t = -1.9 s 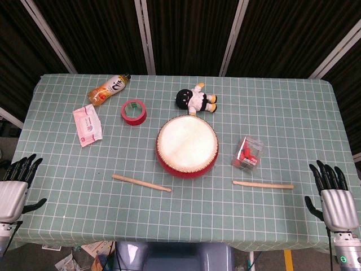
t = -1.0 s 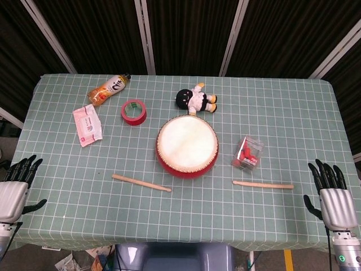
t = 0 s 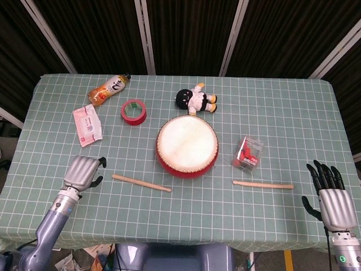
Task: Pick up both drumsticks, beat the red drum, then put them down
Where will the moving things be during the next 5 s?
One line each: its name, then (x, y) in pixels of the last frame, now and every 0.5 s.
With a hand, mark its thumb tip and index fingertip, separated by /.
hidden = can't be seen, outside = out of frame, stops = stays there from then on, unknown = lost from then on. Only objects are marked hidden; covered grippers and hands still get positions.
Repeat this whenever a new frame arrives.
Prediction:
wooden drumstick: (142, 183) (142, 183) (142, 183) (142, 184) (143, 177) (130, 165) (125, 161) stops
left robot hand: (102, 177)/(104, 167) (115, 180)/(118, 171) (122, 182)/(125, 174) (124, 182)/(127, 176) (124, 177)/(126, 170) (109, 164)/(110, 158) (104, 161)/(105, 155) (103, 161)/(104, 155) (105, 163)/(105, 156) stops
right robot hand: (303, 196)/(307, 164) (303, 196)/(308, 164) (304, 196)/(308, 164) (304, 197)/(309, 165) (303, 198)/(308, 165) (294, 194)/(293, 179) (275, 189)/(275, 180) (278, 189)/(278, 180) (280, 189)/(280, 181) stops

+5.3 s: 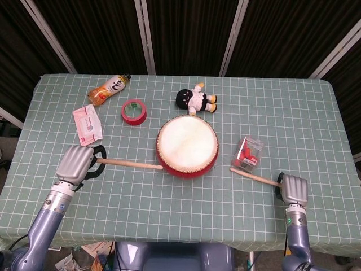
wooden drumstick: (124, 163) (118, 159) (114, 148) (116, 131) (119, 125) (118, 130) (130, 127) (152, 130) (155, 139) (151, 125) (136, 112)
wooden drumstick: (260, 179) (266, 167) (276, 151) (249, 149) (235, 141) (241, 145) (255, 128) (267, 125) (276, 127) (269, 126) (246, 133)
left robot hand: (103, 164)/(104, 158) (98, 160)/(98, 153) (94, 150)/(95, 144) (96, 133)/(96, 127) (99, 128)/(99, 121) (98, 133)/(99, 126) (109, 128)/(110, 122) (132, 130)/(133, 123) (136, 139)/(138, 132) (131, 127)/(132, 120) (116, 115)/(116, 108)
right robot hand: (278, 188)/(279, 182) (285, 176)/(286, 169) (292, 163)/(294, 157) (270, 157)/(271, 150) (257, 147)/(258, 141) (261, 146)/(261, 138) (279, 133)/(280, 126) (288, 133)/(290, 126) (297, 134)/(299, 127) (290, 133)/(291, 126) (268, 137)/(269, 130)

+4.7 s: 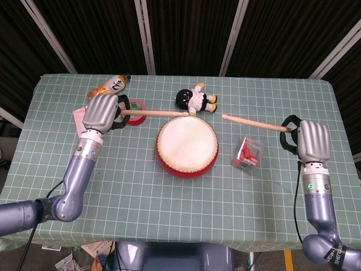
wooden drumstick: (148, 113) (127, 111) (125, 115) (139, 118) (155, 131) (158, 142) (159, 148) (137, 174) (132, 182) (130, 189) (130, 189)
wooden drumstick: (261, 125) (235, 139) (242, 143) (258, 136) (278, 132) (287, 134) (287, 148) (275, 187) (262, 196) (258, 199) (258, 199)
left robot hand: (127, 116)/(128, 109) (108, 115)/(108, 108) (107, 118)/(107, 111) (119, 120)/(120, 114) (135, 131)/(136, 125) (139, 141)/(140, 135) (140, 147)/(141, 140) (119, 173)/(120, 167) (113, 181)/(115, 175) (109, 186)/(115, 165) (100, 183)/(103, 151)
right robot hand: (283, 133)/(284, 126) (259, 141)/(259, 133) (264, 143)/(264, 135) (280, 140)/(281, 132) (298, 138)/(300, 132) (307, 141)/(308, 134) (307, 154)/(308, 147) (298, 189)/(297, 182) (284, 198)/(283, 191) (280, 199)/(276, 181) (288, 194)/(287, 166)

